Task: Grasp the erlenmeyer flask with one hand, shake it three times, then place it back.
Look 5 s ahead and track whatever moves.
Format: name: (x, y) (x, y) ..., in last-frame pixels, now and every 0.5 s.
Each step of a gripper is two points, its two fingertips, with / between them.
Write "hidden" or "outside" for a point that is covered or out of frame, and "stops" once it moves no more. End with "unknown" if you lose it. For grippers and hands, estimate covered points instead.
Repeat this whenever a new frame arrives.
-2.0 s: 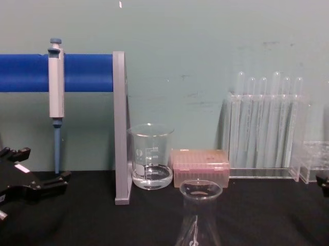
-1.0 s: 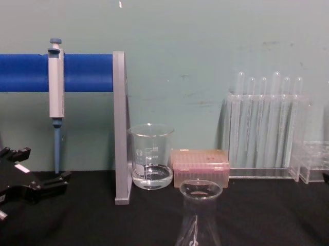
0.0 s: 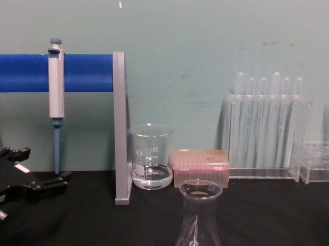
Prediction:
robot's right gripper: outside (305, 199)/outside (270, 214)/(287, 171) (239, 220)/(254, 176) (216, 217)/(232, 176) (197, 216)/(213, 179) (186, 220)/(203, 182) (182, 224)/(198, 186) (178, 226)/(195, 188) stops

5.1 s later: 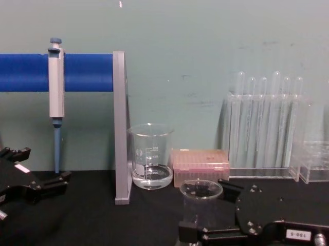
glass erlenmeyer flask: (198, 242) (198, 242) (198, 241) (199, 234) (213, 196) (231, 148) (232, 130) (193, 139) (162, 146) (215, 125) (287, 116)
robot's right gripper: (179, 226)/(195, 187) (180, 220)/(192, 191) (183, 214)/(190, 196) (183, 213)/(191, 196) (202, 159)/(211, 147) (225, 99)/(237, 91) (231, 84)/(244, 77) (180, 92)/(192, 83) (140, 97)/(154, 87) (217, 75)/(231, 68) (297, 69)/(312, 63)

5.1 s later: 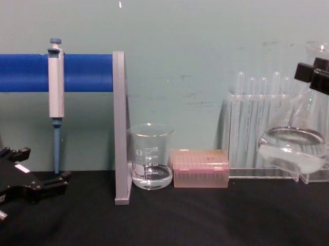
glass erlenmeyer flask: (301, 114) (243, 124) (184, 133) (216, 123) (289, 108) (303, 111) (239, 121) (205, 133) (196, 140) (196, 148) (197, 167)
robot's right gripper: (301, 69)/(316, 63) (237, 76)/(251, 69) (162, 84)/(176, 76) (201, 70)/(215, 63) (308, 58)/(323, 53) (310, 61)/(325, 55) (226, 72)/(239, 66) (190, 84)/(203, 77) (186, 89)/(199, 81) (186, 97)/(199, 90) (185, 119)/(197, 110)

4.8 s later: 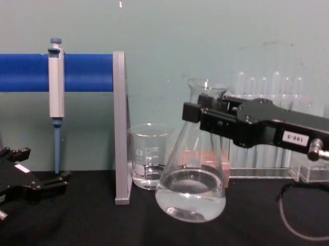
glass erlenmeyer flask: (196, 156) (197, 184) (198, 206) (199, 219) (199, 228) (199, 232) stops
robot's right gripper: (186, 108)/(198, 100) (185, 138)/(197, 129) (185, 163)/(197, 153) (185, 182)/(196, 171) (185, 190)/(195, 178) (184, 196)/(194, 184) (183, 198)/(193, 186) (183, 198)/(194, 186) (183, 204)/(195, 190) (178, 209)/(200, 183) (178, 208)/(200, 181)

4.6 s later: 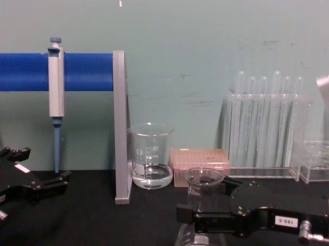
robot's right gripper: (178, 209)/(200, 182) (178, 208)/(200, 181) (183, 211)/(205, 183) (229, 232)/(247, 204) (274, 178)/(303, 163) (286, 135)/(325, 129) (292, 169)/outside (285, 186)/(323, 179) stops

